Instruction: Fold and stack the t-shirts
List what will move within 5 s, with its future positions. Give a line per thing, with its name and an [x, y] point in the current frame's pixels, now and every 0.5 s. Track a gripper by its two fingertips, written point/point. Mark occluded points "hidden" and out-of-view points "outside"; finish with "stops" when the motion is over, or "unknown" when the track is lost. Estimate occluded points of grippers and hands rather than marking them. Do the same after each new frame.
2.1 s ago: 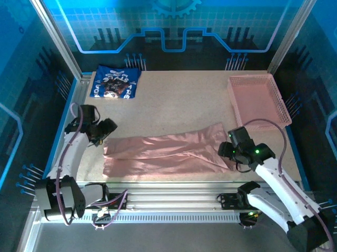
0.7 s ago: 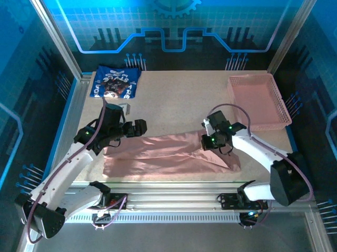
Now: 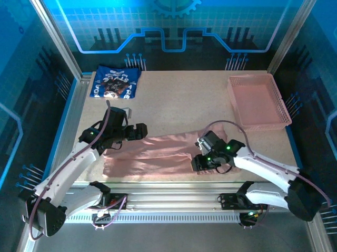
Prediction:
pink t-shirt: [173, 153] [173, 153] [173, 153] [166, 144] [157, 125] [155, 118] [166, 119] [173, 122] stops
robot's left gripper: [127, 131]/[144, 130] [131, 136]/[148, 133] [121, 144]/[136, 138] [114, 152]/[126, 145] [114, 147]/[125, 139] [122, 150]/[132, 141] [141, 154]/[151, 145] [167, 161]/[178, 151] [148, 167]/[161, 155] [148, 168]/[158, 162] [156, 166]/[160, 163]
robot's right gripper: [194, 167]/[201, 166] [209, 155]/[218, 157] [211, 157]/[217, 159] [204, 144]/[209, 146] [183, 96]/[190, 99] [176, 76]/[185, 80] [182, 104]/[192, 107] [201, 105]/[211, 109] [194, 152]/[204, 154] [187, 171]/[197, 172] [185, 174]/[193, 175]

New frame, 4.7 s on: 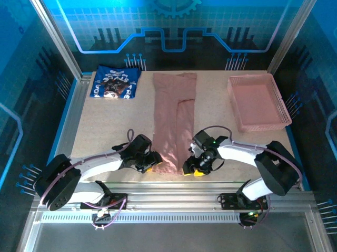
pink t-shirt: [174, 122] [174, 122] [173, 122] [173, 125] [173, 121] [173, 112] [173, 109] stops
robot's left gripper: [152, 167]/[160, 162] [155, 166]/[158, 165] [155, 167]/[156, 167] [152, 169]/[152, 169] [157, 150]/[157, 150] [156, 123]/[156, 123] [157, 114]/[157, 114] [158, 110]/[158, 110] [158, 101]/[164, 96] [145, 102]/[153, 94] [147, 140]/[154, 131]
robot's right gripper: [185, 174]/[195, 175] [185, 173]/[193, 174] [182, 168]/[183, 168] [187, 175]/[188, 175] [185, 158]/[185, 158] [187, 125]/[187, 125] [189, 117]/[189, 117] [189, 115]/[189, 115] [185, 103]/[192, 106] [190, 103]/[198, 107] [187, 138]/[195, 143]

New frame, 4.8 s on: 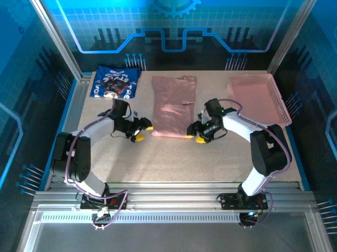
pink t-shirt: [173, 107] [173, 107] [174, 107] [174, 113] [170, 129] [168, 129] [166, 127] [166, 125] [166, 122] stops
robot's left gripper: [144, 136]/[152, 128] [150, 138]/[157, 129] [157, 135]/[161, 131] [157, 138]/[157, 138] [153, 163]/[153, 162] [150, 157]/[150, 157] [151, 123]/[151, 123] [151, 114]/[151, 114] [150, 108]/[154, 102] [143, 87]/[152, 76] [141, 122]/[150, 112]
robot's right gripper: [187, 136]/[196, 140] [185, 135]/[193, 140] [183, 129]/[187, 132] [189, 138]/[189, 138] [188, 161]/[189, 161] [184, 147]/[184, 148] [184, 119]/[184, 119] [183, 111]/[183, 111] [182, 102]/[187, 106] [186, 92]/[193, 96] [173, 108]/[175, 110]

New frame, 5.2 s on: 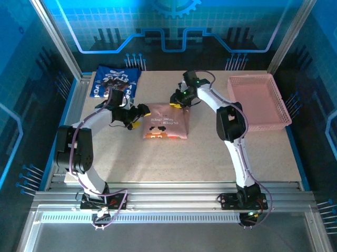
pink t-shirt: [166, 121] [166, 121] [166, 116] [164, 110] [159, 102] [147, 91] [135, 80] [126, 77] [120, 81] stops
robot's left gripper: [140, 123]/[150, 114] [138, 126]/[149, 117] [148, 121]/[157, 114] [157, 112]/[158, 112] [150, 81]/[150, 81] [143, 75]/[143, 75] [134, 67]/[134, 67] [118, 61]/[119, 61] [106, 69]/[112, 66] [81, 65]/[90, 54] [99, 84]/[114, 77]
robot's right gripper: [170, 104]/[174, 106] [171, 87]/[180, 90] [184, 106]/[194, 109] [189, 108]/[200, 110] [191, 113]/[202, 115] [190, 114]/[202, 117] [188, 116]/[201, 119] [190, 116]/[204, 118] [191, 120]/[205, 122] [199, 123]/[215, 124] [229, 124]/[246, 130]

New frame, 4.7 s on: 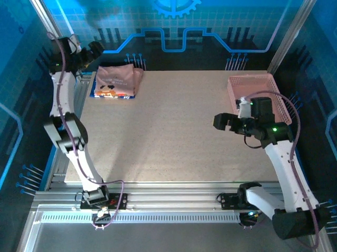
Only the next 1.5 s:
robot's left gripper: [89, 59]/[101, 49] [98, 111]/[114, 104] [102, 125]/[119, 121] [105, 120]/[122, 118]
robot's right gripper: [215, 121]/[232, 124] [232, 127]/[249, 132] [229, 128]/[247, 129] [219, 121]/[236, 119]

